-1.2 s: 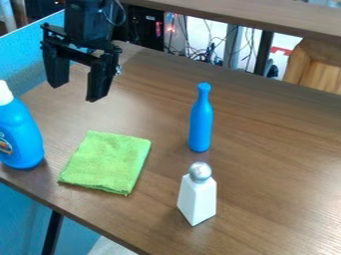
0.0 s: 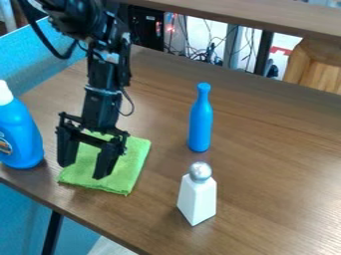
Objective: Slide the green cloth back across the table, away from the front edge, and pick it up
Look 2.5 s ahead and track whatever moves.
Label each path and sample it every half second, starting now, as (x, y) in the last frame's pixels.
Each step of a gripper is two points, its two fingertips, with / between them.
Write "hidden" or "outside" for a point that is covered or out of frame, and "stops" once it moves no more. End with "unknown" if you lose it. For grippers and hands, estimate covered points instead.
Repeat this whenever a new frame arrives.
green cloth: (106, 162) (110, 157) (121, 133) (131, 111) (123, 104) (113, 100)
black robot gripper: (68, 164)/(101, 177) (82, 165)/(114, 176) (97, 140)/(127, 150) (107, 105)/(135, 115) (102, 88)/(131, 98) (95, 77)/(125, 88)

